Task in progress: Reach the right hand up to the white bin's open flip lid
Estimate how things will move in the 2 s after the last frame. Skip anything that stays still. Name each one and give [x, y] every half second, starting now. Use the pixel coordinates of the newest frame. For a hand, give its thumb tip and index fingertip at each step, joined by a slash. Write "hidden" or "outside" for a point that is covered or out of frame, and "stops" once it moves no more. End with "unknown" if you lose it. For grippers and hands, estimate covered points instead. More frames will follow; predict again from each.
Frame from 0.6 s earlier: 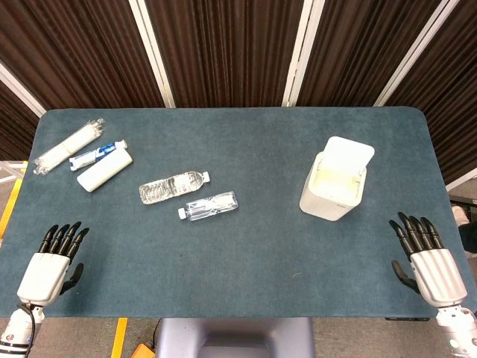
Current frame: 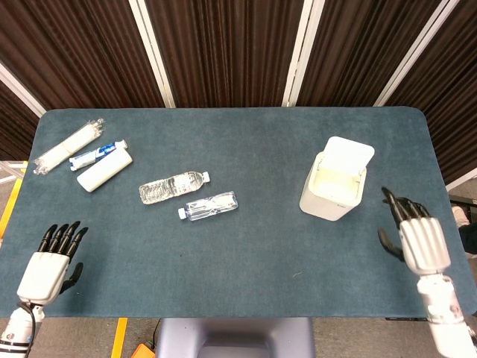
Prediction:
white bin flip lid: [347, 157] [347, 157] [344, 157] [339, 162] [339, 170]
right robot hand: [380, 229]/[383, 188] [374, 157]/[372, 124] [365, 154]/[364, 129] [359, 171]/[354, 151] [365, 200]/[355, 175]

